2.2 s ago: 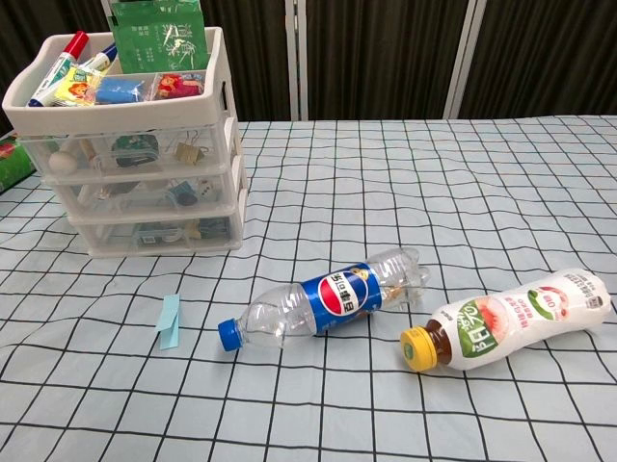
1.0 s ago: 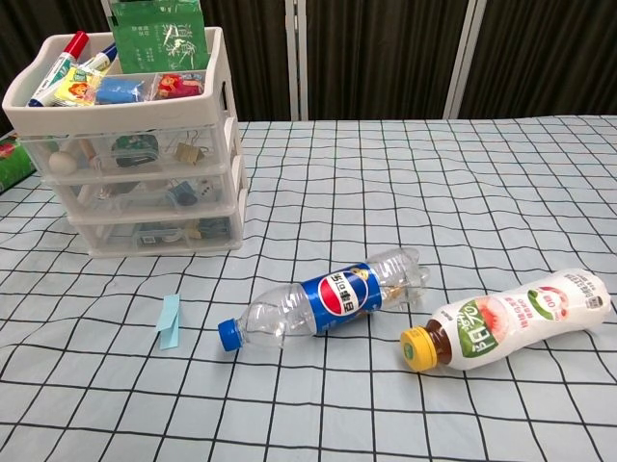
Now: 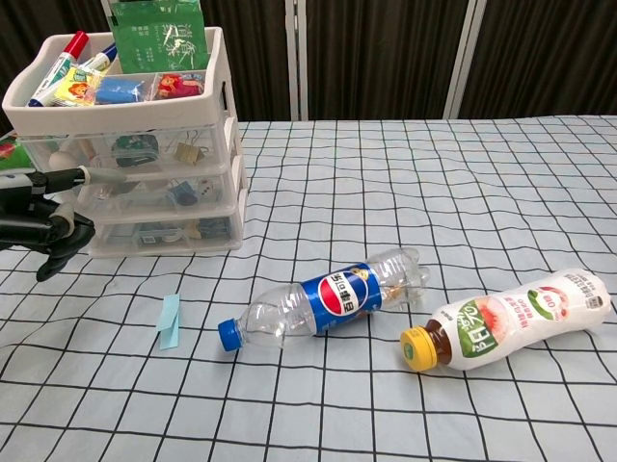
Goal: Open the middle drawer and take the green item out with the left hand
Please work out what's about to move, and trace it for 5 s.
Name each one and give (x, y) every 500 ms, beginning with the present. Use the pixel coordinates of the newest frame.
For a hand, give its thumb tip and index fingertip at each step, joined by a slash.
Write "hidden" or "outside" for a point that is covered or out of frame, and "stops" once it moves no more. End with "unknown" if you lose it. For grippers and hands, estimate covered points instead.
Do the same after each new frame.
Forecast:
clear plastic drawer: (135, 142) (135, 142) (135, 142) (139, 143) (138, 146) (137, 146) (137, 146) (137, 146) (137, 146) (131, 157) (125, 174)
green toy tank: (135, 150) (135, 150) (135, 150) (140, 149) (141, 152) (141, 154) (141, 155) (141, 155) (141, 155) (138, 164) (135, 180)
left robot hand: (67, 205)/(126, 177) (93, 195)/(145, 168) (104, 192)/(159, 168) (117, 188)/(169, 169) (113, 189)/(171, 173) (105, 192)/(171, 180) (78, 178)/(151, 164) (44, 145)/(119, 131) (38, 141)/(107, 135) (37, 147)/(99, 160) (26, 164)/(92, 181)

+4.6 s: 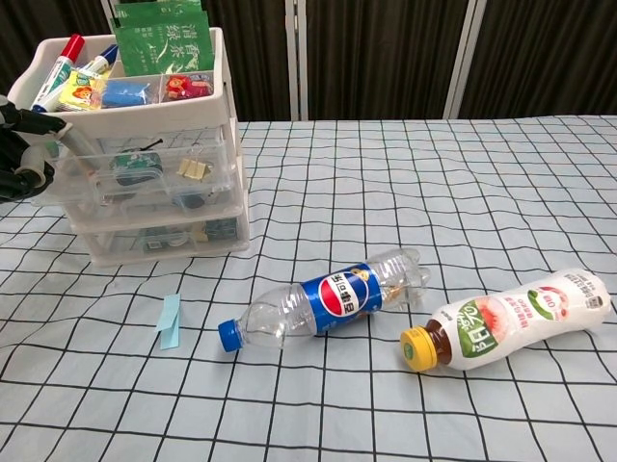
clear plastic drawer: (130, 160) (123, 177) (119, 184) (114, 193) stops
green toy tank: (137, 167) (135, 183) (128, 194) (127, 203) (124, 205) stops
left robot hand: (37, 147)/(97, 165) (23, 168)/(91, 185) (6, 179)/(83, 202) (2, 191)/(83, 215) (0, 188)/(76, 209) (0, 164)/(59, 169) (0, 132)/(68, 93) (33, 163)/(108, 91) (63, 176)/(116, 118) (79, 186)/(120, 141) (83, 198)/(136, 154)

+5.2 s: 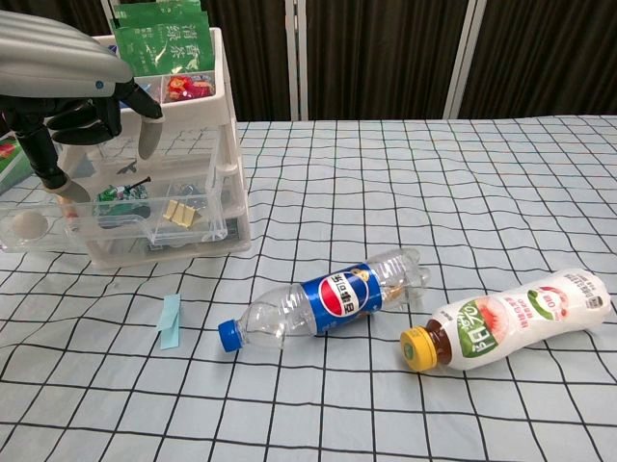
green toy tank: (122, 206) (122, 206) (122, 208) (117, 211) (114, 213) (118, 212) (118, 199) (113, 172) (69, 133) hidden hidden
left robot hand: (90, 200)/(145, 159) (85, 207)/(152, 164) (86, 214)/(148, 179) (88, 218)/(135, 190) (89, 216)/(125, 194) (94, 208)/(122, 196) (94, 197)/(120, 183) (89, 170)/(116, 153) (41, 130)/(69, 109) outside outside

